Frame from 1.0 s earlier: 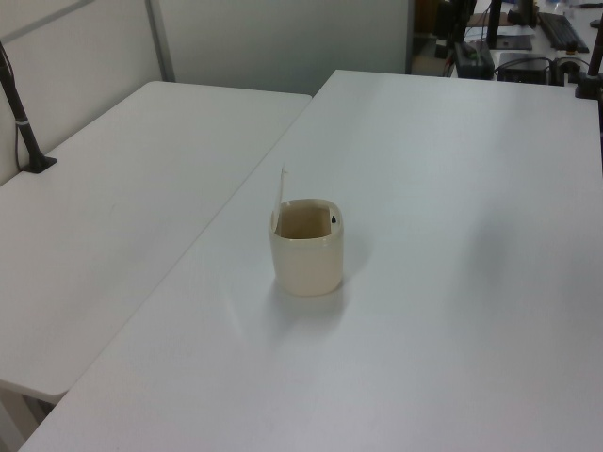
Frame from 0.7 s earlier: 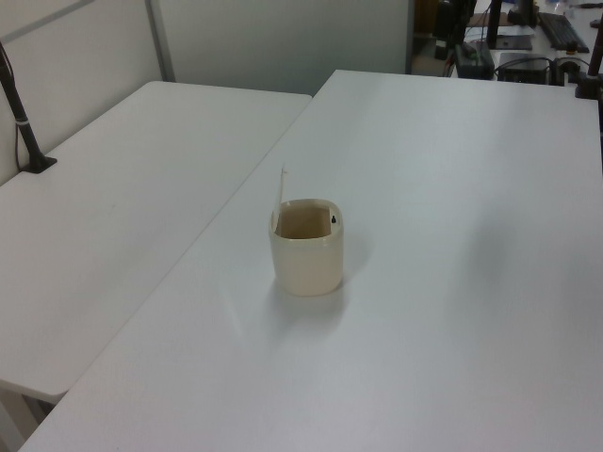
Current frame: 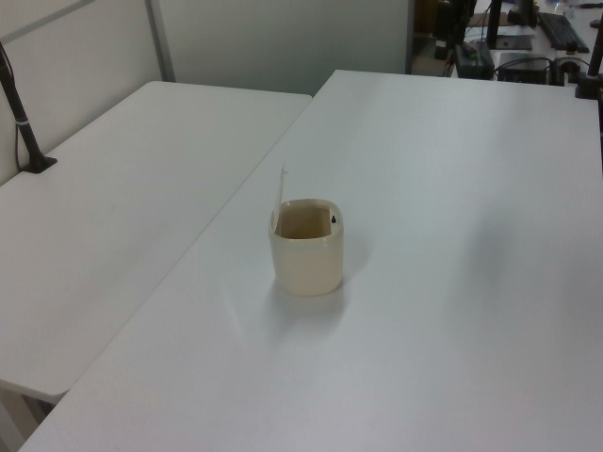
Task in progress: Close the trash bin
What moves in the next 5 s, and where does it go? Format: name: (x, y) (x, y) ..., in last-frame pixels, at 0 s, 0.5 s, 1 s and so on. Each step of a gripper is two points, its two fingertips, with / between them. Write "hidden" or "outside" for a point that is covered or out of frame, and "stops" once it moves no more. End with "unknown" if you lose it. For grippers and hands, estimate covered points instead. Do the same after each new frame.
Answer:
gripper: (456, 45)/(440, 60) (456, 45)/(440, 60) (456, 45)/(440, 60) (457, 45)/(440, 60) (435, 44)/(415, 57) (387, 71)/(348, 70) (311, 113)/(283, 103) (262, 132)/(262, 132) (257, 158)/(256, 158) (260, 171)/(260, 171) (277, 192)/(276, 192)

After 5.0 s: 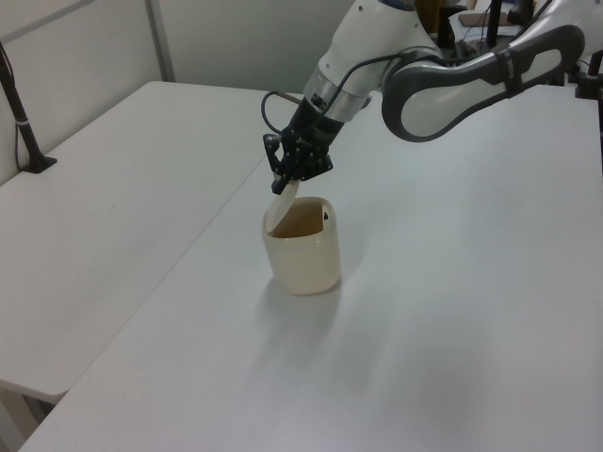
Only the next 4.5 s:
cream trash bin lid: (282, 202) (302, 211) (308, 218) (315, 218) (307, 218) stops
gripper: (275, 191)/(275, 191) (299, 203)/(298, 203) (315, 215)/(314, 215) (325, 217)/(324, 217) (326, 207)/(325, 207) (346, 151)/(345, 151) (402, 89)/(402, 89) (435, 65)/(434, 65) (443, 53)/(442, 53) (456, 38)/(444, 50)

